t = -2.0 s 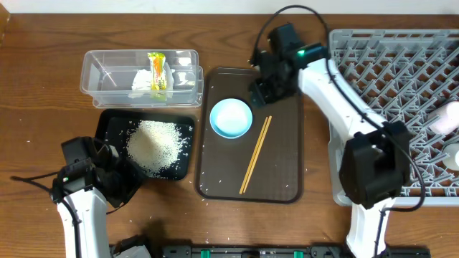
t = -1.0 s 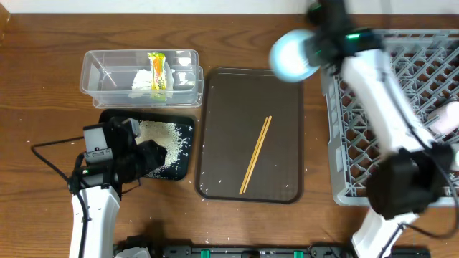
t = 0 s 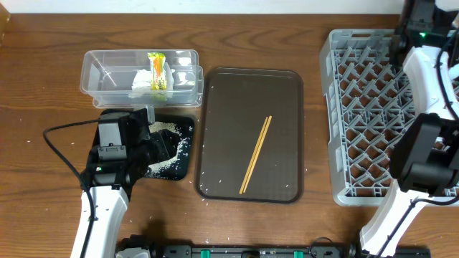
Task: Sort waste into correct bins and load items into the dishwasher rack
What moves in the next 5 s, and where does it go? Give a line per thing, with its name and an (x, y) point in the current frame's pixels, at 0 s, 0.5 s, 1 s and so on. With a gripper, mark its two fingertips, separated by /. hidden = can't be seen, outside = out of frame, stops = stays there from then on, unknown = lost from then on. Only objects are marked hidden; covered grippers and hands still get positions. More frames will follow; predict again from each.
light blue bowl: hidden hidden (432, 63) hidden hidden (404, 76) stops
robot's left gripper: (165, 140)/(178, 136) (165, 140)/(178, 136) (165, 140)/(178, 136) (165, 143)/(178, 139) (156, 135)/(171, 131) (157, 137)/(171, 132) stops
robot's right gripper: outside outside (444, 64)/(445, 64) (392, 71)/(411, 66) (315, 78)/(332, 78) (260, 138)/(274, 138) (259, 146)/(272, 146) (259, 141)/(272, 141) (258, 138)/(272, 138) (267, 140)/(280, 140) (267, 142)/(280, 143)

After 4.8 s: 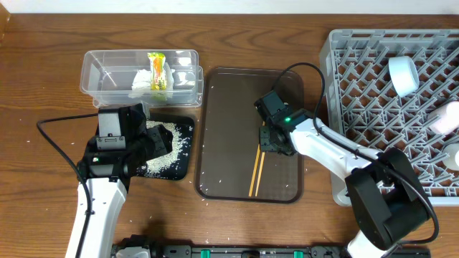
wooden chopstick: (263, 156) (263, 156) (271, 157) (286, 145) (321, 108) (330, 116) (339, 125) (346, 132) stops
wooden chopstick: (257, 156) (257, 156) (257, 156) (257, 156) (257, 156) (257, 156) (257, 156) (262, 151) (285, 127) (307, 102) (361, 88)
robot's right gripper: (267, 143)/(280, 143) (265, 143)/(278, 143) (267, 144)/(277, 145) (282, 135)/(282, 135) (323, 89)/(323, 89) (354, 101)/(354, 101) (343, 89)/(355, 90) (270, 106)/(284, 104) (258, 140)/(262, 139) (289, 107)/(289, 107) (363, 72)/(363, 72)

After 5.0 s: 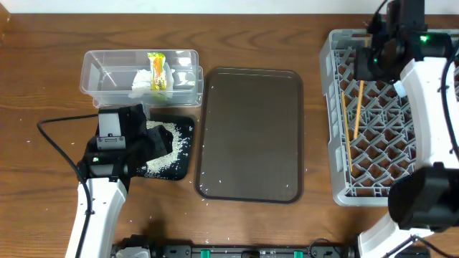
wooden chopstick: (361, 88) (349, 113) stops
robot's left gripper: (157, 140)/(172, 135) (156, 140)/(172, 135) (145, 126)/(173, 118) (135, 153)/(166, 143) (121, 147)/(159, 143) (120, 150)/(159, 146) stops
robot's right gripper: (363, 72)/(363, 72) (351, 86)/(359, 86) (347, 66)/(382, 70) (348, 79)/(384, 84) (352, 116)/(392, 119) (344, 149)/(382, 153) (344, 147)/(382, 151) (338, 142)/(380, 137) (340, 146)/(380, 146) stops

